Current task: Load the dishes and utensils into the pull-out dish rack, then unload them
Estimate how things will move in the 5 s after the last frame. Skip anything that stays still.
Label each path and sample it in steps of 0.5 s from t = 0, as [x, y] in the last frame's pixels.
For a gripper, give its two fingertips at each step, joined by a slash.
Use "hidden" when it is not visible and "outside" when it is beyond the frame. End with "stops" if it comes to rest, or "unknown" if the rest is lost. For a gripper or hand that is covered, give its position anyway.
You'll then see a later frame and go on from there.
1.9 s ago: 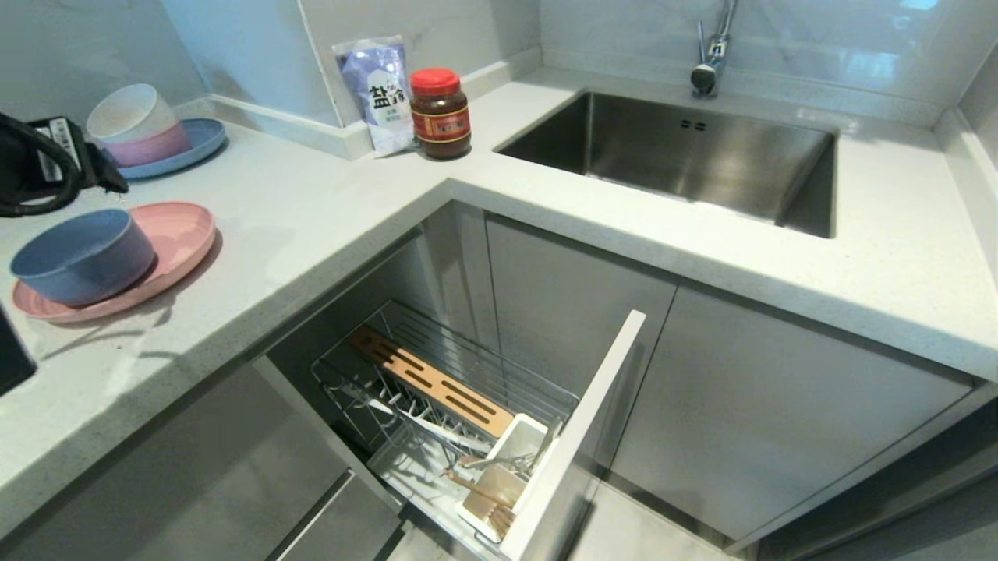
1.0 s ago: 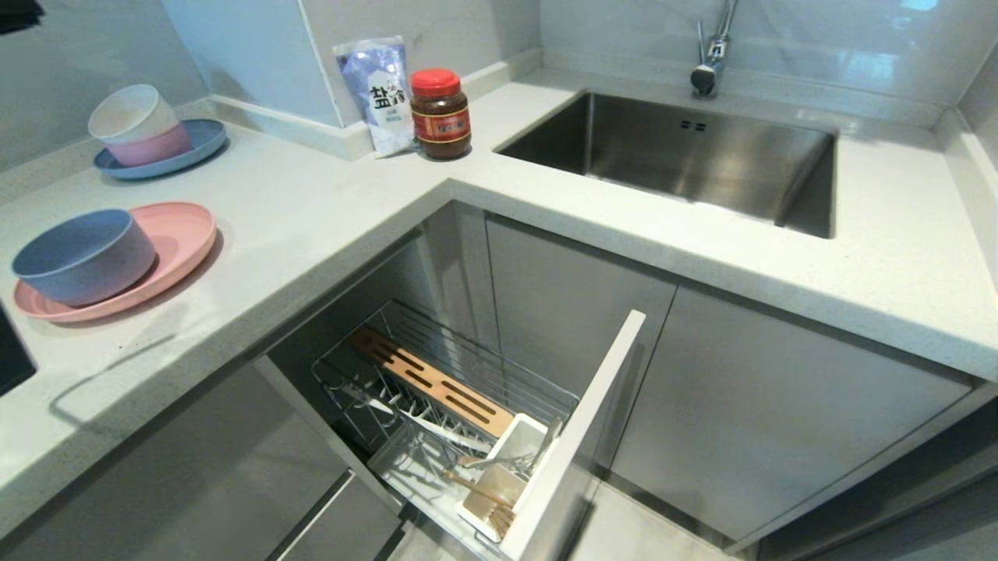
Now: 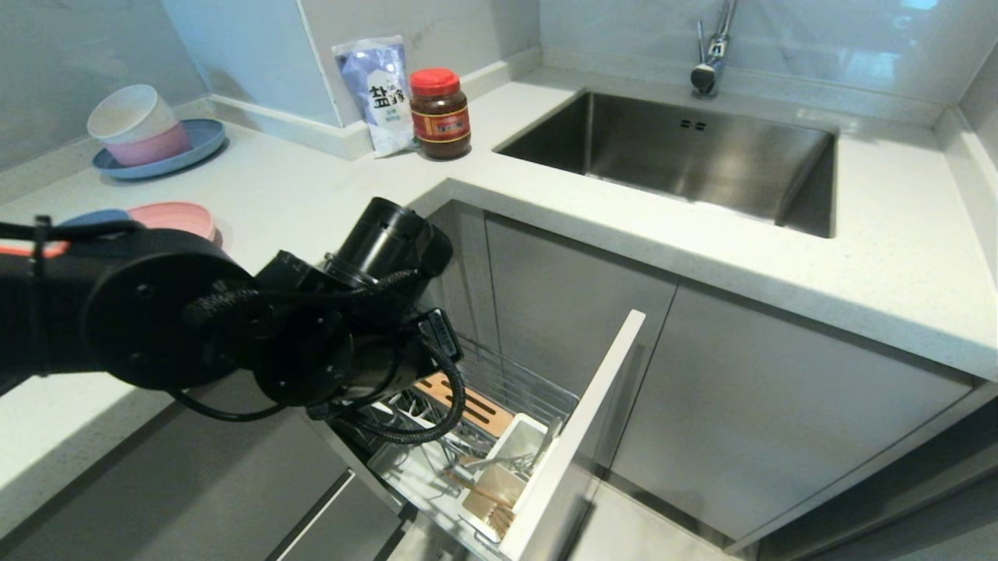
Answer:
robot's left gripper: [428, 360]/[430, 360] [450, 415]/[479, 402] [452, 445]/[509, 418] [456, 452]/[523, 419] [460, 460]/[531, 427] [465, 457]/[535, 423] [464, 459]/[535, 425] [465, 460]/[534, 427] [482, 453]/[518, 435] [499, 444]/[501, 443] [495, 430]/[498, 429]

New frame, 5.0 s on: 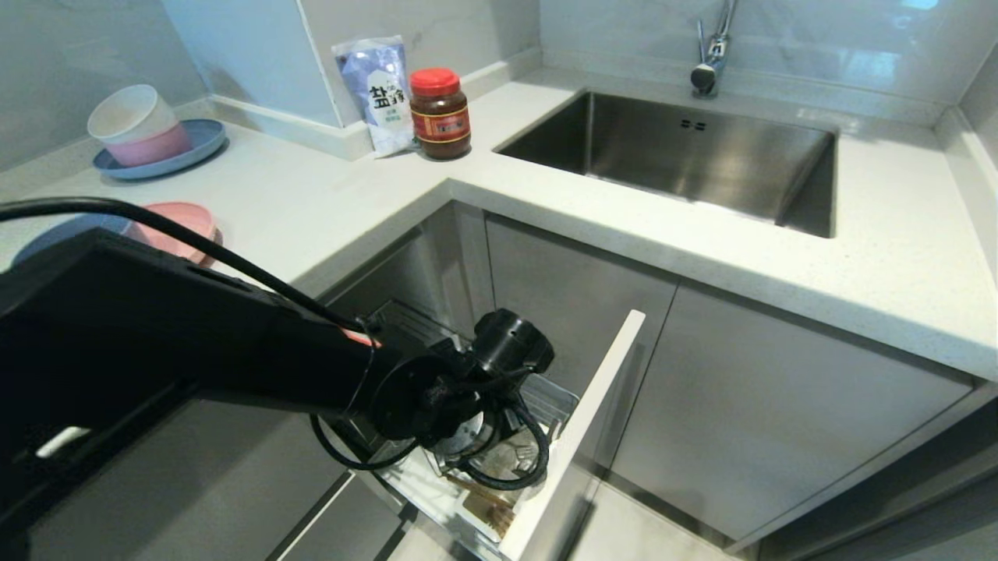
metal fork: [496, 455] [491, 441] [482, 413] [443, 363] [391, 300] [263, 193] [77, 96] [5, 83] hidden hidden hidden
robot's left gripper: [495, 430]/[498, 429] [495, 408]/[498, 407] [473, 388]/[476, 387] [453, 363]/[456, 362] [382, 287]/[386, 285] [224, 171]/[227, 168] outside outside outside outside outside

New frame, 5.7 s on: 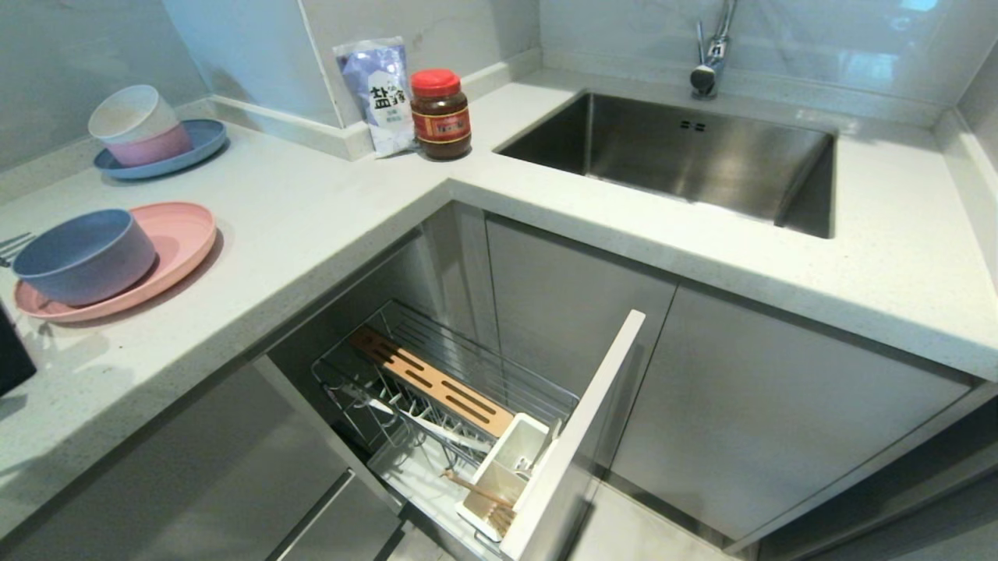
metal fork: [2, 254] [6, 255] [10, 262] [15, 270] [24, 282] [34, 296] stops
blue bowl: [84, 257] [95, 253] [97, 252] [99, 251] [105, 250] [111, 249] [112, 249] [112, 249] [112, 249] hidden hidden
robot's left gripper: outside outside outside outside outside outside outside [159, 118]/[160, 118] [342, 244]/[343, 244] [406, 357]/[408, 357] [440, 410]/[441, 410]

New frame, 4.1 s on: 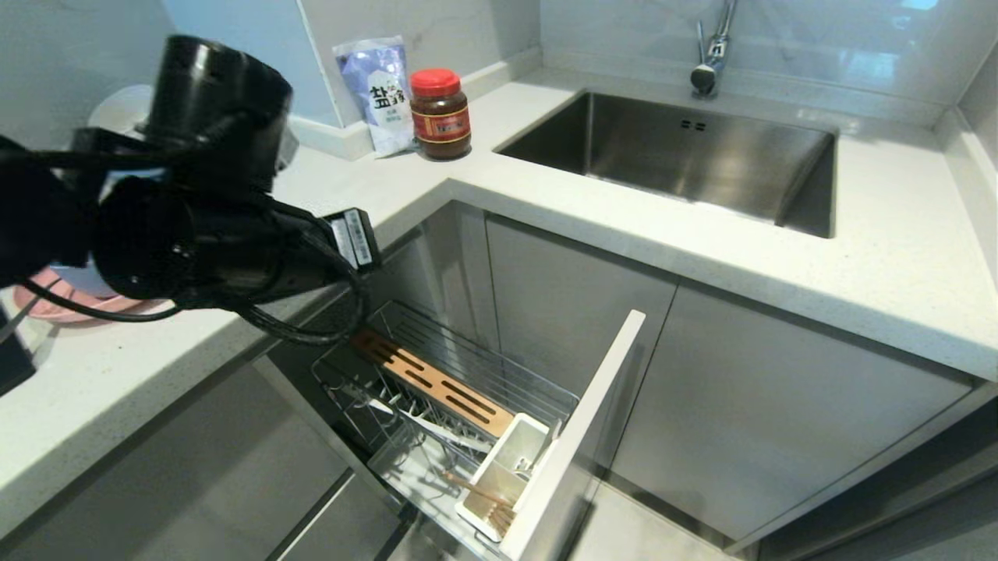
robot's left gripper: [358, 259]/[360, 258] [413, 367]/[415, 367] [441, 420]/[442, 420] [448, 468]/[462, 468] [427, 477]/[482, 477] [419, 495]/[489, 497] [414, 517]/[492, 518] [404, 514]/[486, 511] [405, 517]/[488, 513] [413, 520]/[496, 514] [420, 515]/[501, 509]

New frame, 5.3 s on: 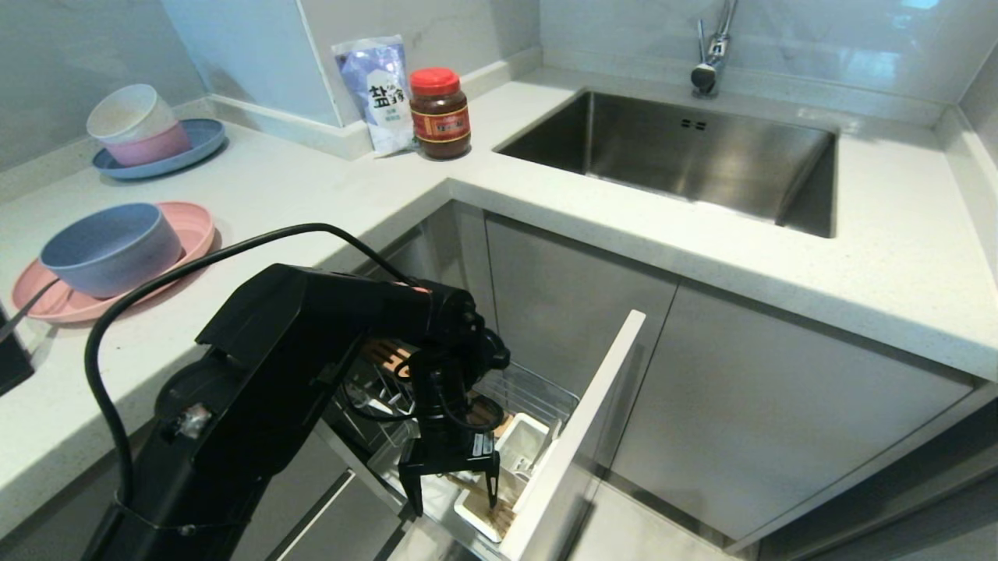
wooden chopstick: [479, 492] [480, 494] [475, 496] [466, 497] [454, 494] [431, 484] [383, 442] [299, 334] [156, 200] hidden hidden
robot's left gripper: [427, 512]/[496, 507] [459, 510]/[467, 510] [458, 511]/[466, 511] [451, 512]/[458, 512] [440, 511]/[448, 511] [418, 513]/[426, 513] [362, 482]/[371, 482] [274, 389]/[284, 388] [153, 237]/[163, 233] outside outside

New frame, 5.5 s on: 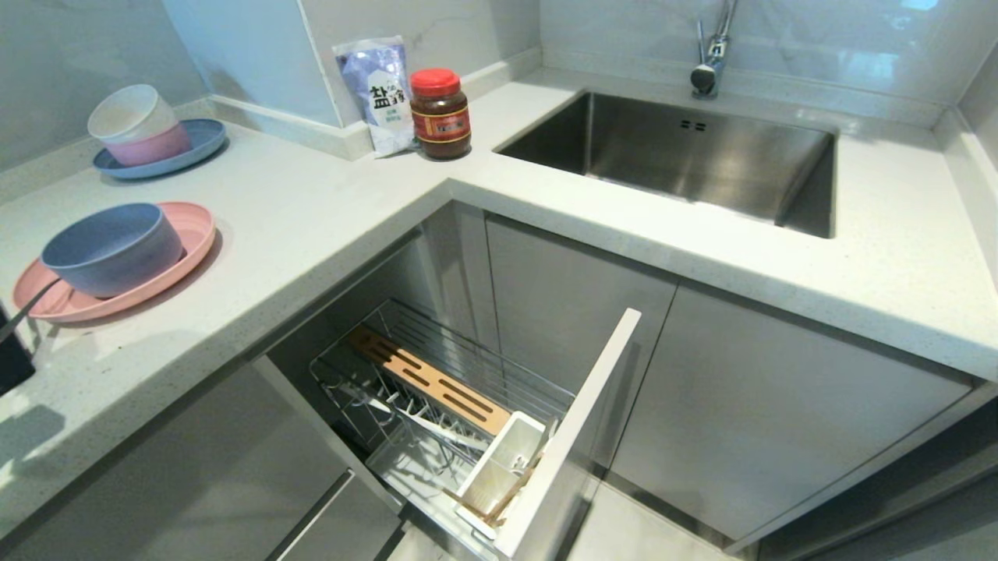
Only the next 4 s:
wooden chopstick: hidden hidden [9, 279] [23, 278] [30, 279] [27, 281] [33, 282] [55, 294] [61, 297]
robot's left gripper: outside outside [22, 325]/[31, 320] [41, 322]/[49, 317] [48, 328]/[56, 323] [51, 331]/[59, 326] [47, 329]/[55, 324] [16, 348]/[84, 308] outside/[90, 299]

